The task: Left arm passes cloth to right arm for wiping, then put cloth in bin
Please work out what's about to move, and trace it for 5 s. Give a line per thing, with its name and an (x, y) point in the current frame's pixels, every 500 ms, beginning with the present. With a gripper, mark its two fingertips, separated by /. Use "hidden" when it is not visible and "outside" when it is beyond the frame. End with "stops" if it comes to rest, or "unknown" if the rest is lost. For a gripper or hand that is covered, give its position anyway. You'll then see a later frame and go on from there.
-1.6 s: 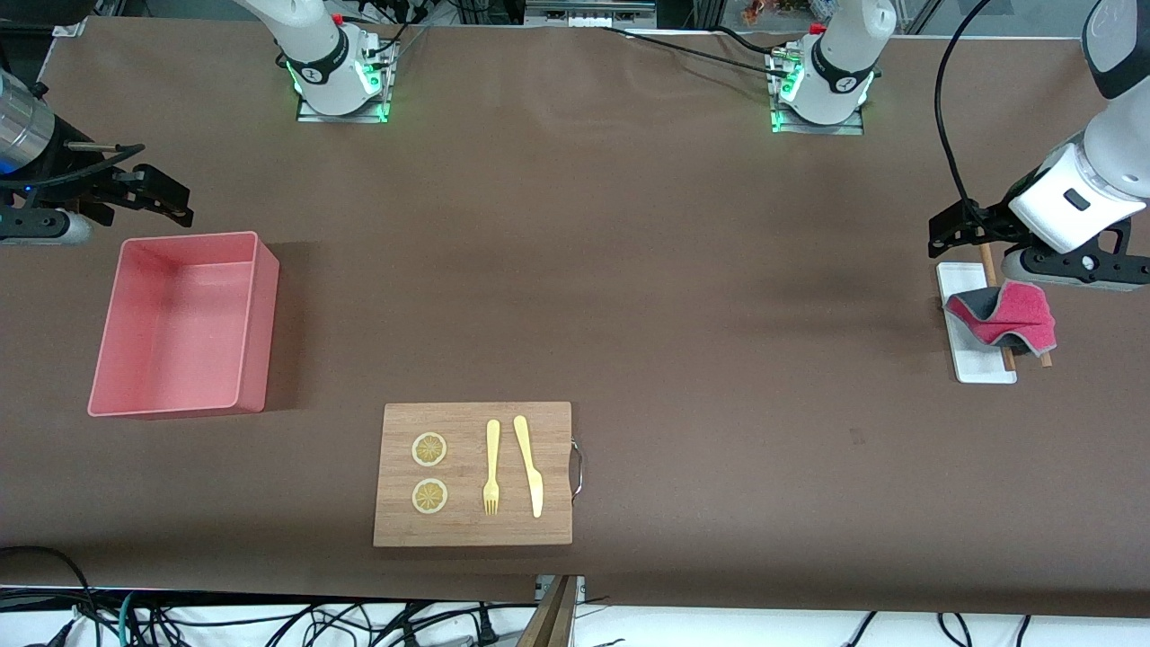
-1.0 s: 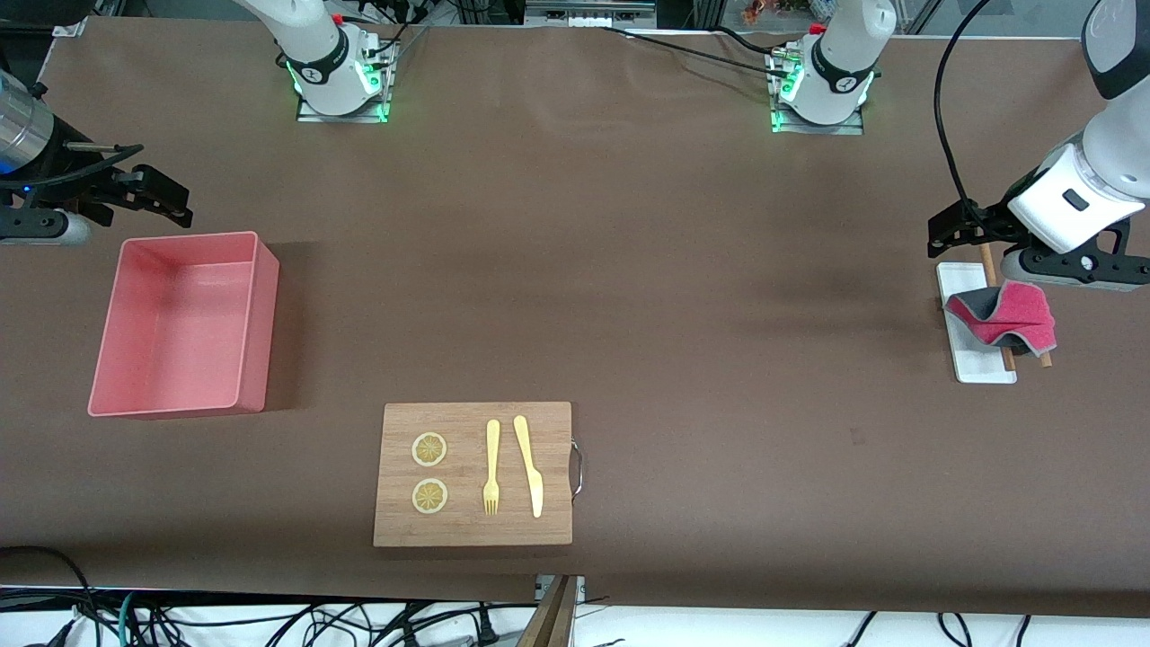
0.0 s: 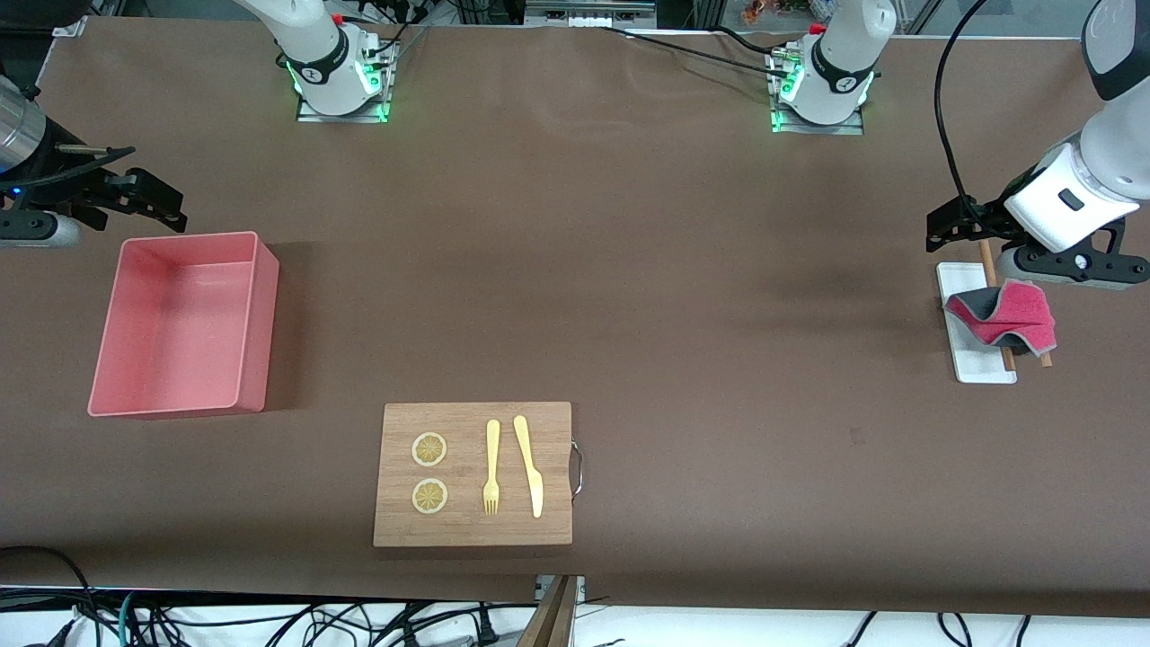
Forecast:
pink and grey cloth: (1006, 316) (1006, 316) (1006, 316) (1006, 316) (1006, 316) (1006, 315) (1005, 314) (1007, 313) (979, 320) (890, 319) (784, 285)
robot's left gripper: (931, 245)/(1001, 253) (944, 239)/(1012, 262) (1001, 241)/(1054, 287) (1011, 272)/(1039, 323) (1033, 308)/(1044, 362) (1032, 311)/(1039, 361) (1029, 327)/(1030, 344) (1028, 334)/(1029, 335) (1009, 312)/(1009, 313) (933, 275)/(933, 276) (819, 240)/(819, 241)
robot's right gripper: (108, 224)/(180, 226) (108, 224)/(180, 226) (111, 228)/(184, 230) (117, 248)/(189, 249) (140, 239)/(212, 238) (144, 230)/(216, 226) (173, 225)/(244, 215) (228, 247)/(289, 230) (253, 264)/(308, 238) (302, 270)/(331, 224) (400, 281)/(404, 227)

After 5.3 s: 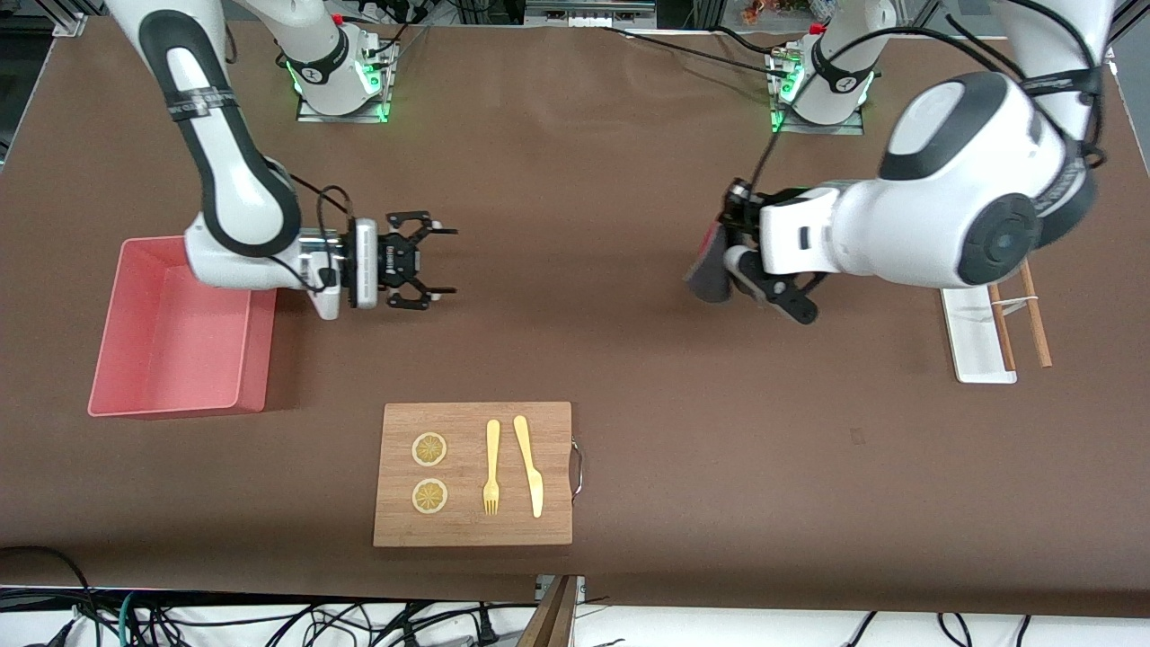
pink and grey cloth: (715, 266) (632, 283) (586, 281) (571, 273) (564, 277) (543, 293) (491, 298) (439, 302) (357, 268) (288, 263) (282, 262)
robot's left gripper: (722, 215)/(723, 216) (618, 232)/(619, 233) (579, 227)/(580, 228) (560, 220)/(561, 220) (561, 222)/(562, 222) (561, 224)/(562, 224) (560, 233)/(589, 240) (612, 225)/(672, 238) (742, 232)/(811, 233) (856, 237)/(927, 245) (928, 264)/(997, 285)
robot's right gripper: (456, 287)/(457, 234) (532, 285)/(537, 230) (550, 286)/(557, 230) (564, 292)/(574, 237) (575, 285)/(578, 268) (548, 300)/(548, 299) (502, 308)/(502, 307) (440, 295)/(440, 294) (332, 250)/(333, 249) (260, 233)/(261, 233) (247, 233)/(248, 233)

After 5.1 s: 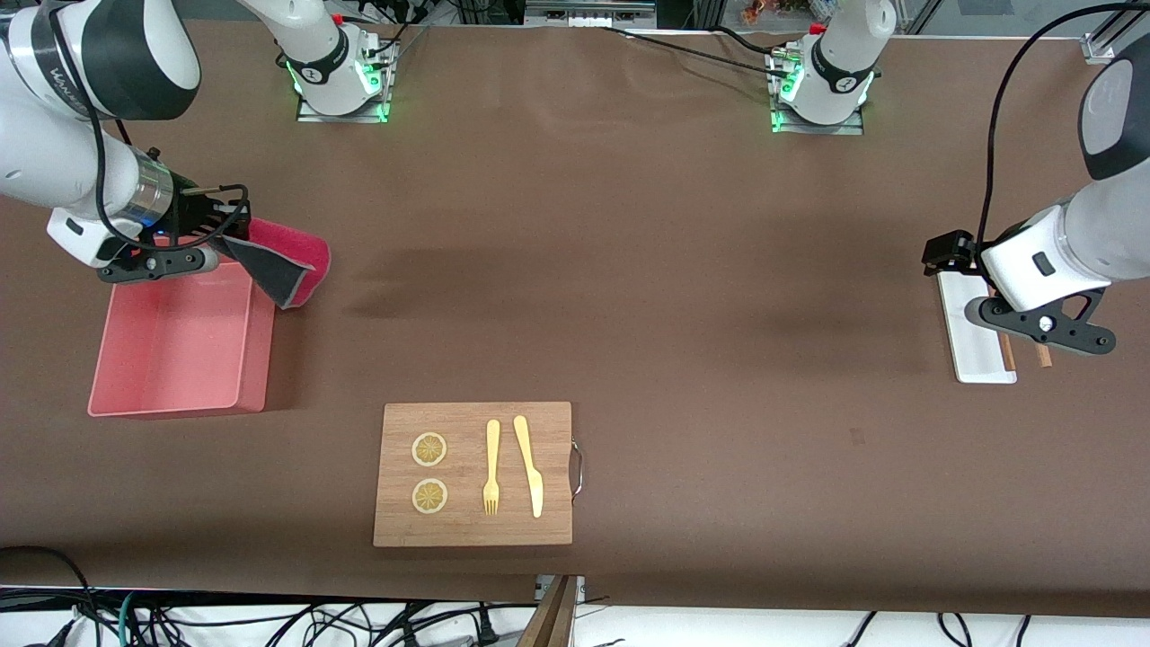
pink and grey cloth: (282, 262) (277, 276) (313, 322) (359, 334) (451, 322) (536, 307) (541, 310) (467, 320) (382, 320) (304, 316) (243, 303)
robot's left gripper: (930, 268)/(1000, 288) (936, 263)/(1008, 281) (931, 258)/(1001, 273) (933, 249)/(1002, 264) (934, 243)/(1004, 258) (933, 243)/(1003, 258) (933, 243)/(1003, 257) (932, 242)/(1002, 257) stops
robot's right gripper: (243, 234)/(244, 234) (241, 254)/(242, 254) (286, 310)/(287, 310) (368, 310)/(369, 311) (475, 300)/(476, 300) (565, 277)/(566, 277) (514, 305)/(515, 305) (424, 321)/(425, 321) (325, 321)/(326, 321) (256, 316)/(257, 316) (148, 256)/(149, 256)

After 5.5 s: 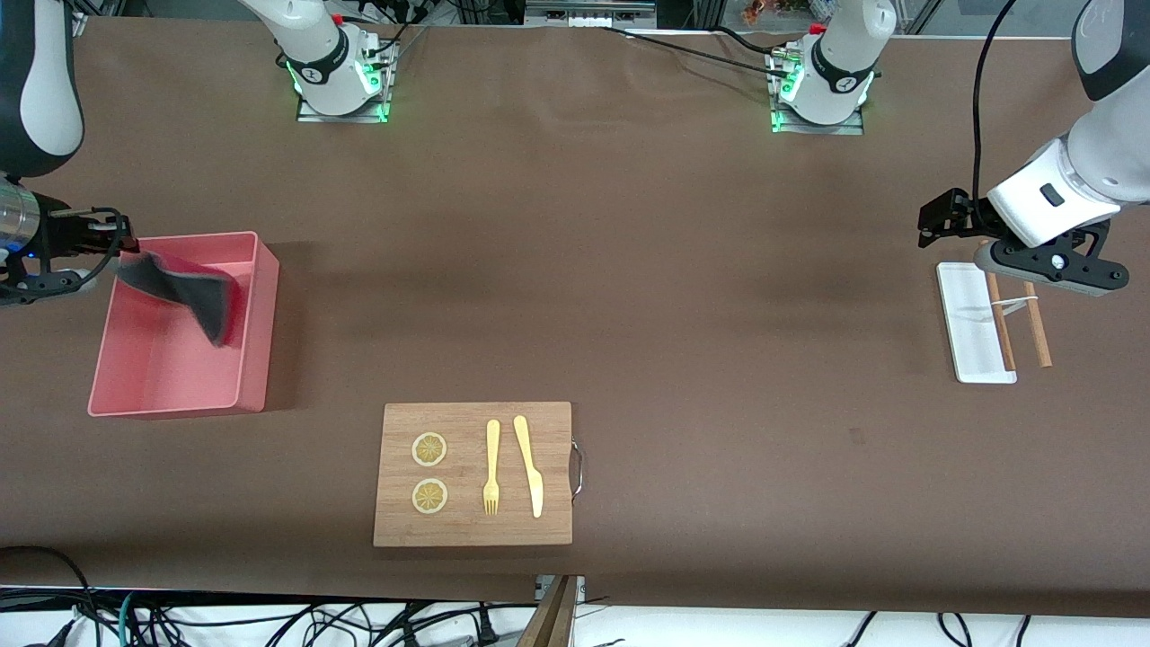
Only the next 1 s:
pink and grey cloth: (187, 291) (218, 312) (219, 313)
robot's right gripper: (119, 250)/(135, 247) (90, 257)/(151, 247) (96, 234)/(163, 230)

